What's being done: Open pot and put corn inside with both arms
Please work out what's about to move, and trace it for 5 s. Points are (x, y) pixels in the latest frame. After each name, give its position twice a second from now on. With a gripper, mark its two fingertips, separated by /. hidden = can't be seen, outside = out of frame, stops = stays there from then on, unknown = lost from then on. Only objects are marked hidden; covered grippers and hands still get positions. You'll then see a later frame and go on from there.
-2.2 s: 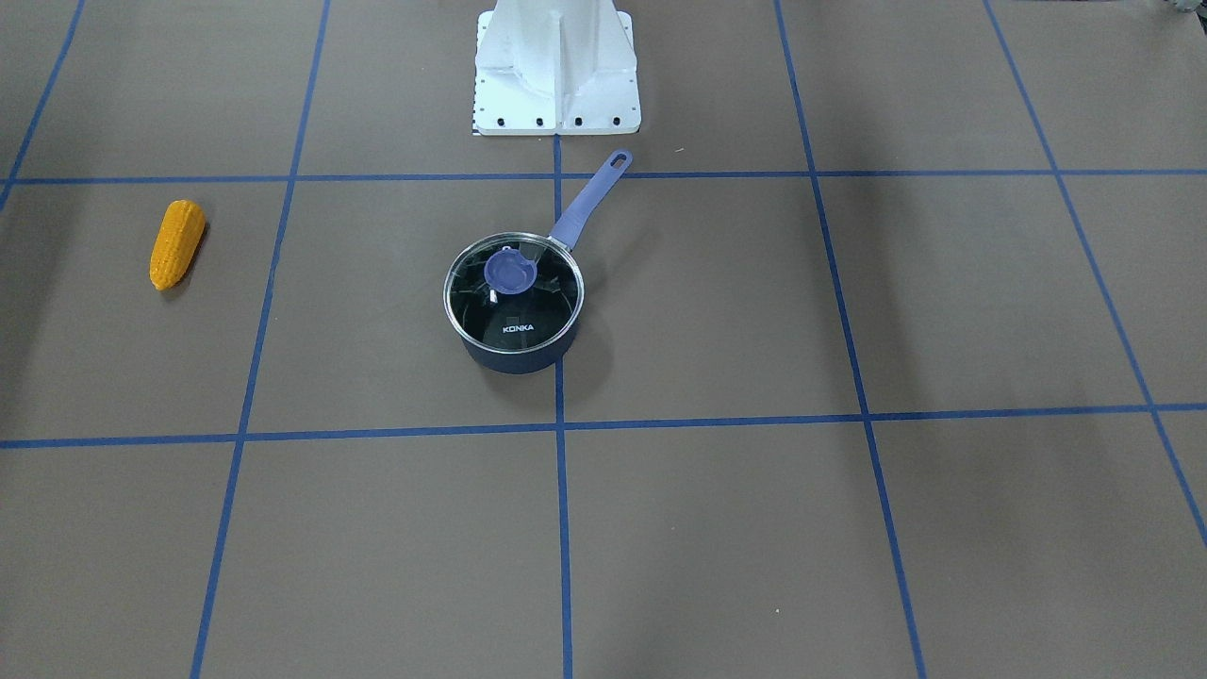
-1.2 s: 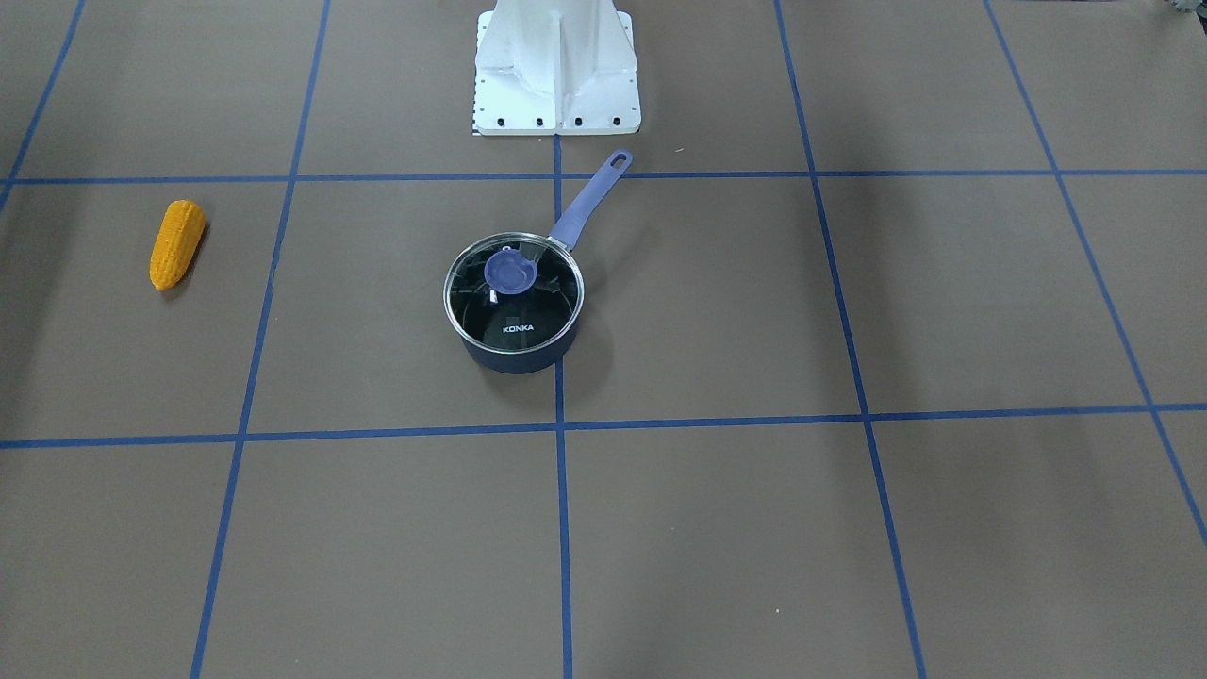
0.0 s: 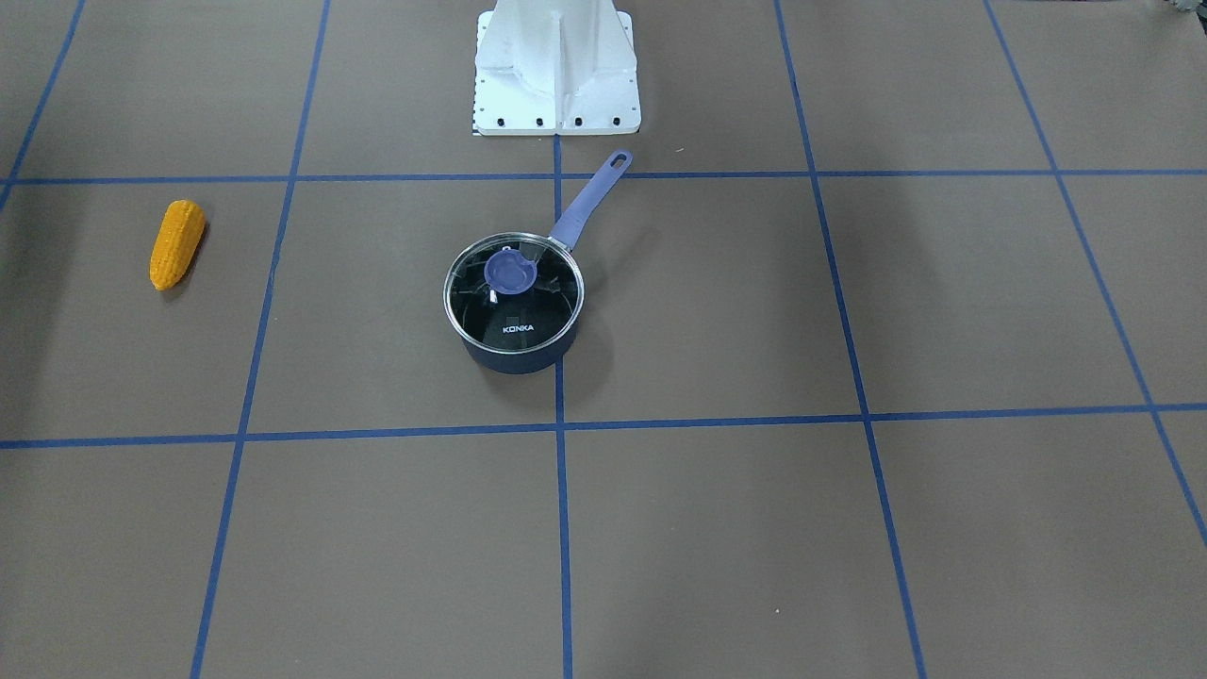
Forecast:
glass lid with blue knob: (515, 292) (515, 292) (515, 292) (515, 292) (515, 292) (515, 292) (513, 292) (511, 291) (511, 290) (514, 285) (580, 260)
robot's left gripper: outside outside/(1137, 297) (960, 336)/(882, 322) (750, 290)/(671, 283) (599, 272)/(520, 272) (540, 273)/(466, 273) (539, 276)/(467, 276) (535, 274)/(468, 273) (541, 281)/(481, 280) (531, 276)/(482, 274) (538, 240)/(486, 236)

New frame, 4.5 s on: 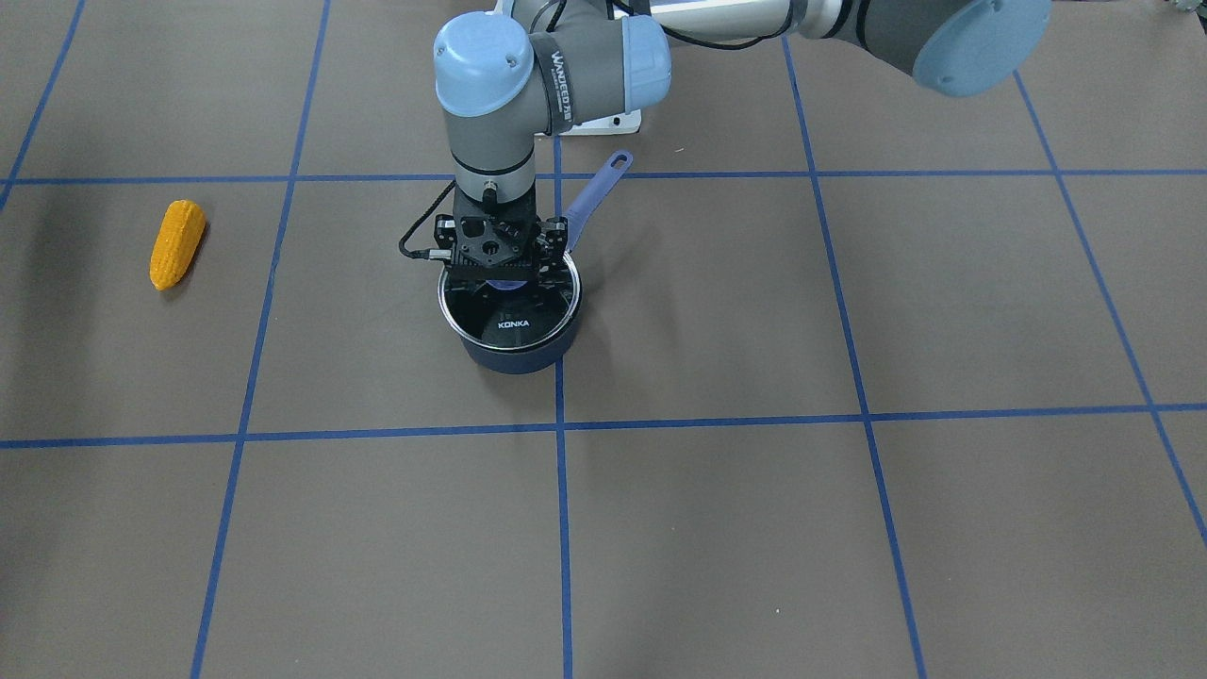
glass lid with blue knob: (509, 287) (575, 262) (652, 240) (821, 249) (921, 262) (950, 282) (950, 290) (946, 296) stops
robot's left gripper: (532, 278)/(482, 276) (533, 243)/(481, 240) (683, 229)/(631, 220) (874, 245)/(821, 231) (966, 253)/(916, 236) (980, 282)/(936, 261) (974, 292)/(934, 272) (973, 298)/(931, 276) (1012, 303)/(949, 274) outside/(1126, 277) outside
robot's right gripper: outside outside outside outside outside outside outside outside outside outside (86, 255)/(7, 262)

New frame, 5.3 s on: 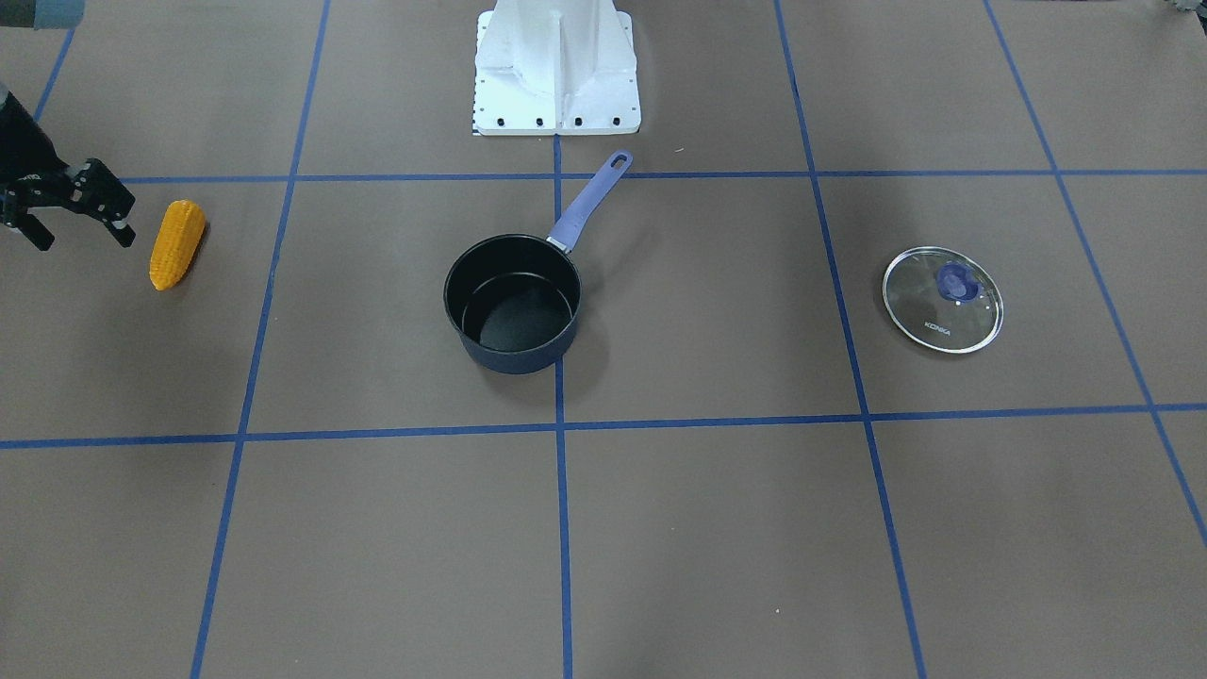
yellow corn cob: (177, 245) (177, 245) (176, 245) (197, 253) (269, 278) (367, 297) (447, 307) (506, 312) (504, 302) stops
robot's right gripper: (127, 243)/(52, 245) (178, 239)/(108, 236) (204, 248)/(140, 246) (196, 254)/(169, 253) (248, 268)/(221, 269) (397, 301)/(369, 300) (496, 319)/(467, 314) (531, 325)/(466, 315) (423, 374)/(343, 358) (90, 424)/outside outside

